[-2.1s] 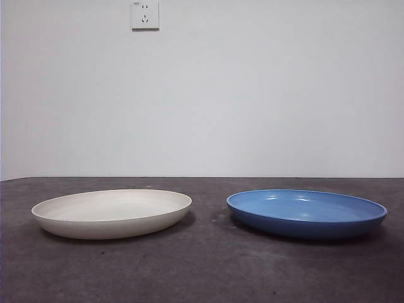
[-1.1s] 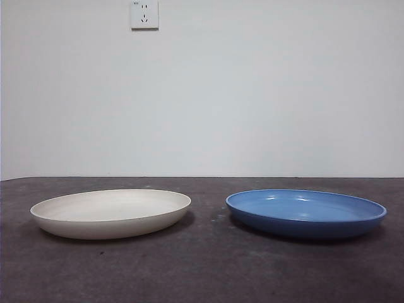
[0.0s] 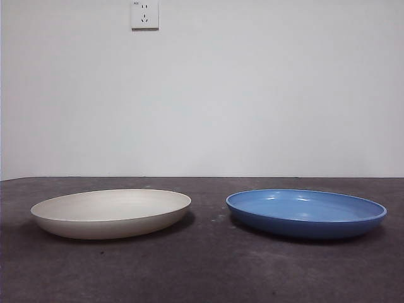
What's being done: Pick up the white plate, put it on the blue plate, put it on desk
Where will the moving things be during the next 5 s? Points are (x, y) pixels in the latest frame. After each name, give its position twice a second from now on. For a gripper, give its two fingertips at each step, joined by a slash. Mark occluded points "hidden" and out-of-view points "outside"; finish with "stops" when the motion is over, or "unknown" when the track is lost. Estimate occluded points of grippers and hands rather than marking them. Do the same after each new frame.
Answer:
left gripper: outside outside outside outside (12, 96)/(61, 67) (34, 147)/(84, 127) (41, 188)/(89, 171) (44, 202)/(92, 187) (46, 207)/(88, 196) (45, 208)/(77, 201) (41, 213)/(63, 208)

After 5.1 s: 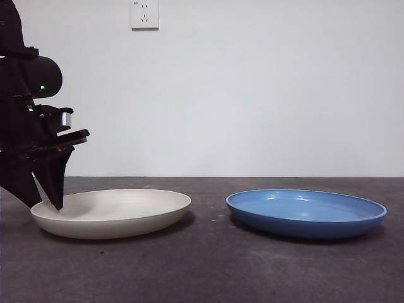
white plate: (111, 213) (110, 214) (126, 179) (182, 143) (246, 149) (290, 177) (304, 199) (304, 203) stops
left gripper: (40, 213)/(60, 209) (49, 211)/(54, 210) (66, 175)/(70, 174) (120, 141)/(124, 140) (179, 149)/(183, 148) (219, 175)/(222, 174) (225, 193)/(241, 188) (219, 182)/(253, 172) (208, 134)/(246, 119) (162, 52)/(198, 40) (101, 7)/(134, 0)

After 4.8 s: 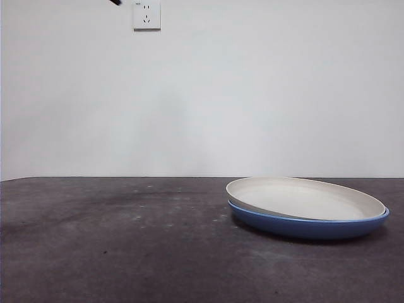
white plate: (304, 203) (304, 203) (304, 203) (304, 203) (304, 203) (304, 203) (303, 203) (299, 201) (289, 177) (247, 149) (202, 161)
blue plate: (306, 213) (306, 213) (306, 213) (306, 213) (306, 213) (306, 213) (305, 214) (302, 211) (291, 187) (248, 158) (204, 170)
left gripper: (119, 4)/(158, 0) (79, 11)/(104, 0) (68, 16)/(88, 0) stops
right gripper: outside outside outside (394, 79)/(403, 98) (356, 151)/(402, 168) (348, 191)/(391, 205) (355, 206)/(378, 212) (359, 204)/(367, 206) (348, 176)/(356, 179) (307, 151)/(314, 154) (265, 165)/(272, 168)

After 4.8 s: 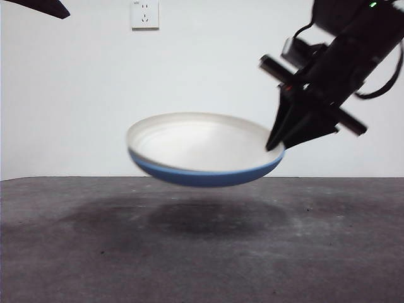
white plate: (205, 146) (198, 186) (198, 197) (199, 202) stops
blue plate: (206, 155) (199, 196) (199, 206) (200, 211) stops
right gripper: (268, 150)/(275, 153) (261, 190)/(267, 193) (261, 201)/(268, 205) (256, 200)/(282, 211) (260, 129)/(285, 142) (300, 45)/(327, 66) (348, 4)/(374, 36) (346, 0)/(368, 31) (338, 0)/(352, 15) (331, 0)/(344, 11) (331, 0)/(344, 11)

